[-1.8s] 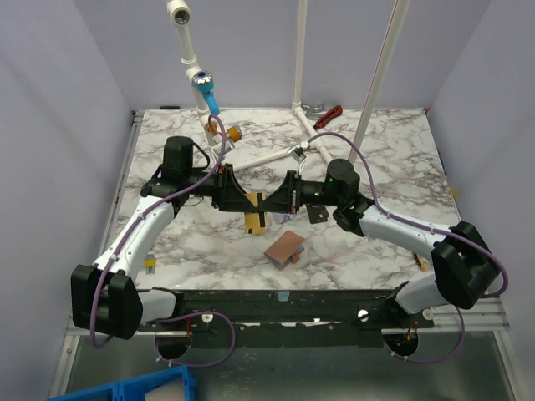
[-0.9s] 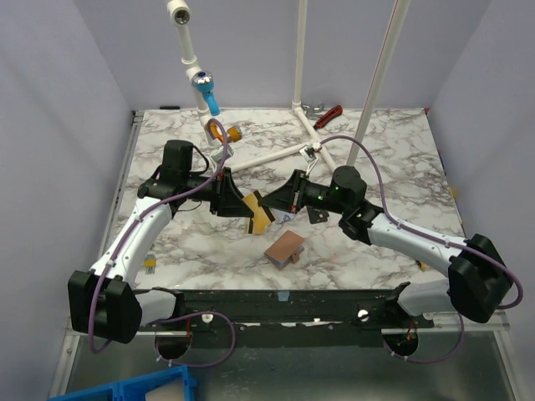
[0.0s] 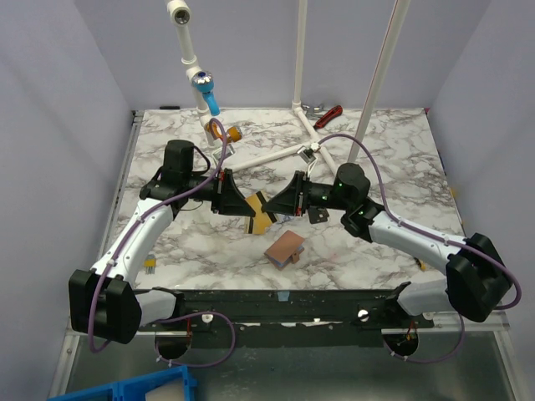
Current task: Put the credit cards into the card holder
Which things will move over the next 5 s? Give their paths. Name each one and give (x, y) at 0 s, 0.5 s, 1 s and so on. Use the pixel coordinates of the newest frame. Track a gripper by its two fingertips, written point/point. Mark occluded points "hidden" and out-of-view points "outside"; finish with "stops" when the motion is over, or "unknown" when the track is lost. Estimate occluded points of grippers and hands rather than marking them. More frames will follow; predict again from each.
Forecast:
gold credit card with black stripe: (261, 209) (261, 209) (261, 214) (259, 212) (278, 201) (301, 215) (319, 227) hidden (328, 239) (328, 239) (318, 240)
robot's left gripper: (256, 211)/(256, 211) (256, 206)/(256, 210) (257, 203)/(258, 210) (257, 202)/(256, 211) (255, 209)/(256, 218) (269, 219)/(275, 229) (288, 241)/(293, 271) (286, 231)/(291, 261) (283, 235)/(288, 257) (283, 230)/(285, 235) (270, 232)/(273, 237)
robot's right gripper: (262, 208)/(263, 207) (263, 210)/(263, 210) (262, 216)/(262, 216) (262, 209)/(262, 209) (281, 194)/(281, 194) (297, 204)/(297, 204) (327, 224)/(327, 224) (332, 228)/(332, 228) (331, 229)/(331, 229) (331, 231)/(331, 231) (322, 234)/(322, 234)

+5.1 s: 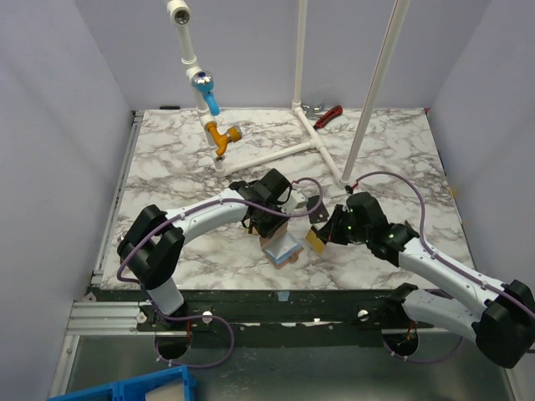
gold credit card with black stripe: (316, 240) (300, 241) (293, 247) (301, 261) (303, 270) (302, 275) (298, 270) (294, 265) (293, 259) (291, 253) (300, 265)
robot's left gripper: (268, 233)/(271, 236) (274, 240)/(276, 241) (275, 244)/(276, 244) (267, 242)/(271, 243) (269, 244)/(272, 245) (270, 244)/(274, 245) (271, 244)/(274, 246) (271, 244)/(275, 247) (266, 235)/(283, 245) (266, 236)/(279, 243) (268, 238)/(274, 241)
robot's right gripper: (318, 233)/(318, 233) (301, 232)/(301, 232) (293, 240)/(293, 240) (301, 254)/(301, 254) (302, 262)/(302, 262) (302, 267)/(302, 267) (298, 266)/(298, 266) (294, 256)/(294, 256) (287, 238)/(287, 238) (287, 239)/(287, 239) (301, 258)/(301, 258)

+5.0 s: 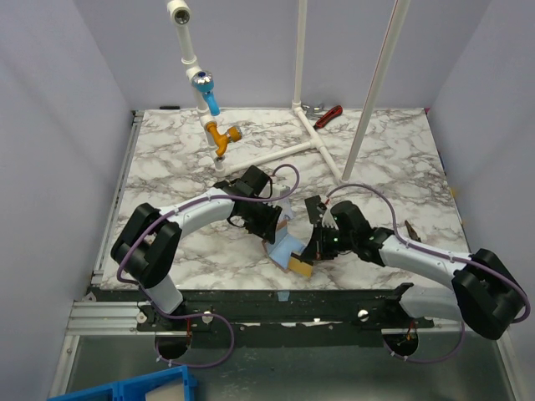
gold credit card with black stripe: (300, 265) (302, 267) (300, 272) (298, 277) stops
robot's right gripper: (301, 257)/(301, 257) (305, 260)/(305, 260) (301, 266)/(301, 266) (298, 269)/(298, 269) stops

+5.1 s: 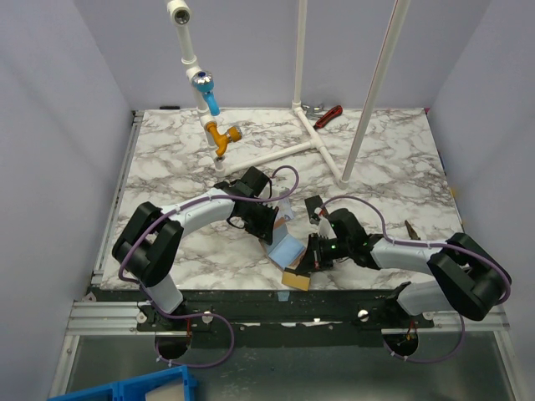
gold credit card with black stripe: (296, 279) (295, 280) (295, 280) (296, 278) (294, 271) (292, 264) (291, 262) (295, 268) (302, 275) (305, 280) (303, 279)
robot's right gripper: (296, 271)/(296, 271) (295, 272)/(295, 272) (297, 273)/(297, 273) (296, 269)/(296, 269) (295, 263)/(295, 263) (291, 252)/(291, 252) (292, 254)/(292, 254) (295, 259)/(295, 259) (305, 267)/(305, 267) stops

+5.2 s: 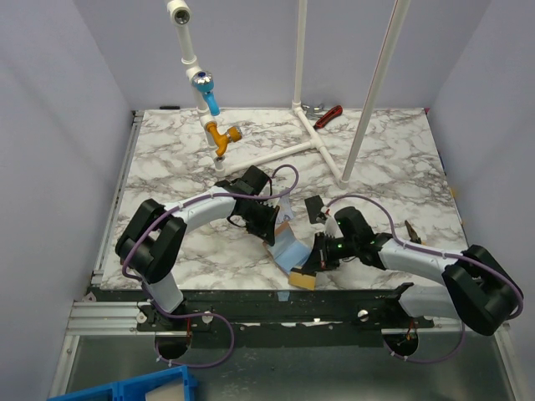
gold credit card with black stripe: (302, 279) (300, 277) (295, 267) (291, 263) (290, 261) (289, 259) (288, 257) (295, 262) (290, 255) (286, 259) (287, 261)
brown card holder with blue sleeves: (288, 249) (288, 249) (288, 249) (286, 248) (282, 253) (279, 254) (278, 252) (280, 254) (280, 255) (277, 259) (277, 261)
robot's left gripper: (274, 243)/(274, 243) (274, 244)/(275, 244) (273, 242)/(281, 246) (272, 238)/(279, 240) (274, 238)/(275, 238) (268, 248)/(271, 249) (268, 243)/(270, 242) (263, 244)/(272, 243) (259, 242)/(268, 244) (258, 241)/(272, 245) (263, 229)/(274, 243)
robot's right gripper: (302, 270)/(302, 270) (300, 267)/(300, 267) (294, 256)/(294, 256) (291, 255)/(291, 255) (291, 254)/(291, 254) (291, 251)/(291, 251) (288, 249)/(288, 249) (299, 256)/(299, 256) (289, 242)/(289, 242) (287, 252)/(287, 252) (289, 255)/(289, 255)

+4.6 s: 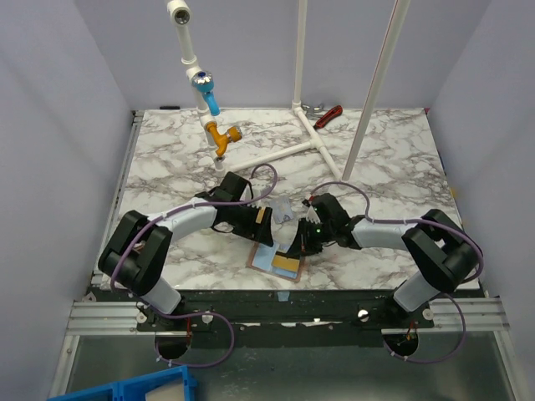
gold credit card with black stripe: (286, 261) (287, 261) (290, 261) (294, 257) (297, 256) (299, 256) (302, 255) (294, 265) (297, 262) hidden hidden
brown card holder with blue sleeves: (276, 261) (277, 261) (279, 260) (283, 259) stops
robot's left gripper: (257, 238)/(273, 244) (265, 233)/(273, 250) (259, 248)/(253, 269) (264, 256)/(260, 268) (267, 261)/(267, 272) (270, 258)/(271, 272) (269, 248)/(271, 262) (267, 244)/(270, 258) (265, 245)/(268, 258) stops
robot's right gripper: (288, 255)/(288, 255) (289, 255)/(289, 255) (289, 254)/(289, 254) (291, 250)/(291, 250) (301, 240)/(301, 240) (299, 246)/(299, 246) (302, 245)/(302, 245) (297, 256)/(297, 256) (297, 257)/(297, 257) (300, 249)/(300, 249) (296, 251)/(296, 251)

